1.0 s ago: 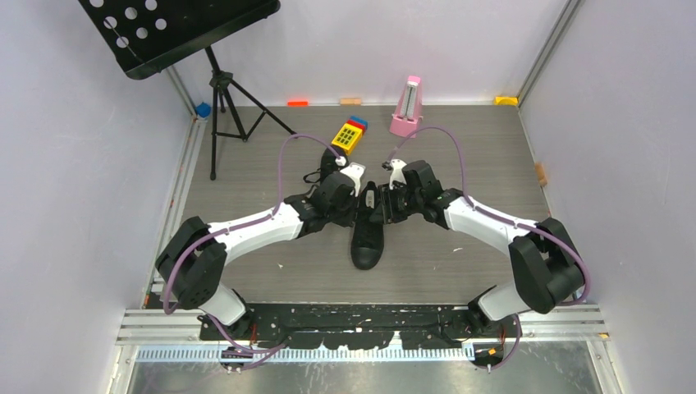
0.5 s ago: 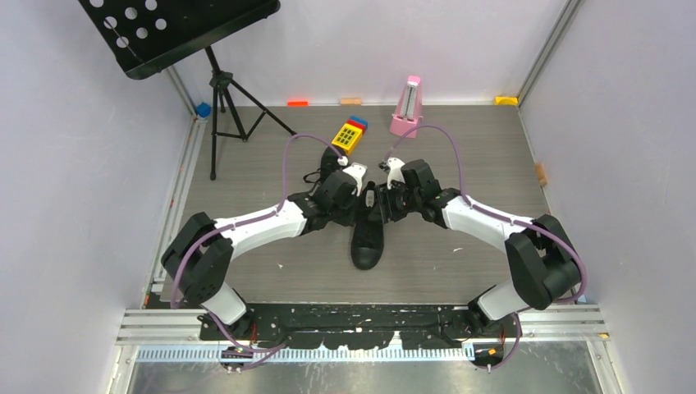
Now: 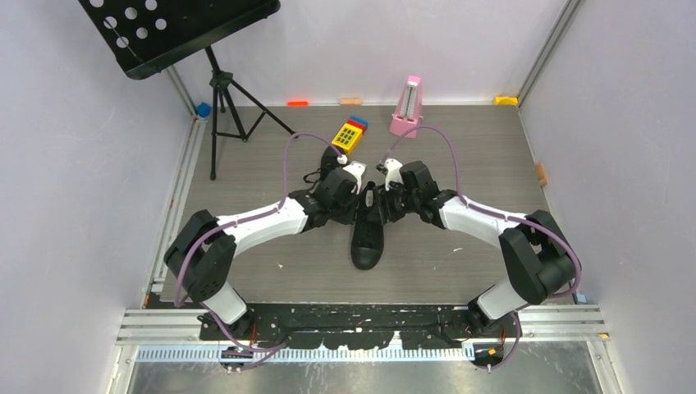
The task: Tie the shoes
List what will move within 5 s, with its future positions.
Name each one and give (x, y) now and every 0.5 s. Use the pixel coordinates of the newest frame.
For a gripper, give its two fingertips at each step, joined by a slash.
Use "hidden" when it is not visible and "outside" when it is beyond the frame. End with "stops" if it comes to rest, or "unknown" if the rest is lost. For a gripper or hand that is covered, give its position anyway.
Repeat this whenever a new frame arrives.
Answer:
robot's left gripper: (353, 214)/(354, 214) (353, 215)/(353, 215) (353, 215)/(354, 215) (345, 214)/(359, 221) (358, 196)/(370, 204) (363, 207)/(371, 213) (367, 210)/(367, 210) (357, 215)/(358, 215) stops
robot's right gripper: (368, 218)/(376, 213) (370, 221)/(376, 218) (379, 222)/(379, 222) (387, 227)/(387, 227) (386, 229)/(386, 229) (385, 229)/(385, 229) (387, 231)/(387, 231) (403, 231)/(403, 231) (403, 228)/(411, 227) (384, 216)/(394, 214) (377, 218)/(385, 215)

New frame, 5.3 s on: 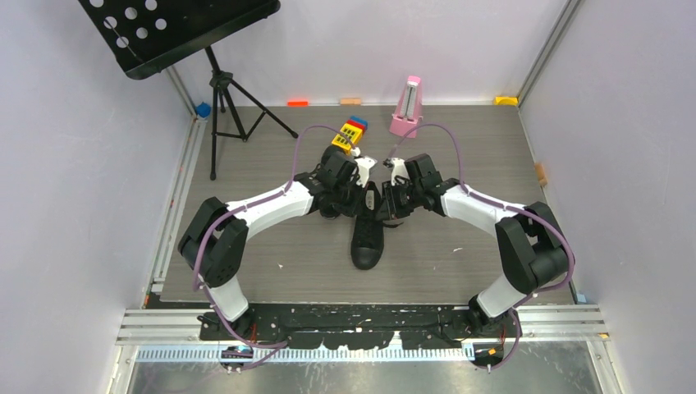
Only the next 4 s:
robot's left gripper: (361, 212)/(362, 212) (355, 212)/(356, 213) (348, 211)/(349, 211) (346, 218)/(346, 218) (342, 214)/(343, 214) (342, 215)/(343, 215) (315, 182)/(347, 186) (242, 198)/(276, 194) (229, 207)/(260, 202)
robot's right gripper: (376, 218)/(379, 217) (381, 216)/(381, 216) (386, 216)/(386, 216) (392, 217)/(392, 217) (397, 215)/(397, 215) (397, 212)/(398, 212) (384, 177)/(408, 179) (448, 169)/(476, 178) (452, 191)/(481, 198)

